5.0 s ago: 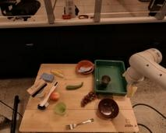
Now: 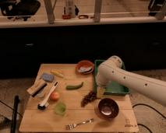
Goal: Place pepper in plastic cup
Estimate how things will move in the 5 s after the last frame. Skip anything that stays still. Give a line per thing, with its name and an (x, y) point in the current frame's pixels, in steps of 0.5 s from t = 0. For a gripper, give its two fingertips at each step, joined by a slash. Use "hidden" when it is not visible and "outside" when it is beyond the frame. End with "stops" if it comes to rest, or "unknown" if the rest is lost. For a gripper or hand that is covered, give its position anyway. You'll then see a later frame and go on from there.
robot's right gripper: (99, 97)/(97, 79) (96, 95)/(94, 79) (94, 94)/(93, 78) (92, 93)/(92, 77) (90, 92)/(89, 77) (88, 92)/(87, 77) (86, 93)/(85, 79) (85, 94)/(84, 80) (84, 95)/(84, 81) (83, 95)/(81, 81) (78, 96)/(75, 81)

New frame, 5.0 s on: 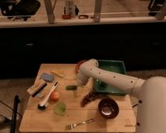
green pepper: (74, 87) (73, 88) (71, 90) (69, 91) (67, 93) (65, 94) (63, 96) (61, 97) (59, 98) (57, 100) (56, 101)
robot's right gripper: (78, 96)/(75, 81) (74, 93)/(73, 86) (74, 90)/(74, 89) (75, 88)/(75, 87) (76, 82)/(75, 81) (74, 85)/(73, 84) (71, 88)/(71, 87) (69, 92)/(68, 91) (65, 96)/(64, 95) (61, 99)/(60, 98) (57, 101)/(57, 100)

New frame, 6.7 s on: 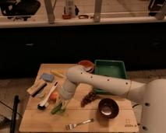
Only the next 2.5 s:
green pepper: (57, 108) (58, 107) (58, 105) (58, 103) stops
robot's right gripper: (62, 110)/(56, 105) (67, 112)/(54, 100) (68, 112)/(54, 99) (69, 110)/(54, 98) stops

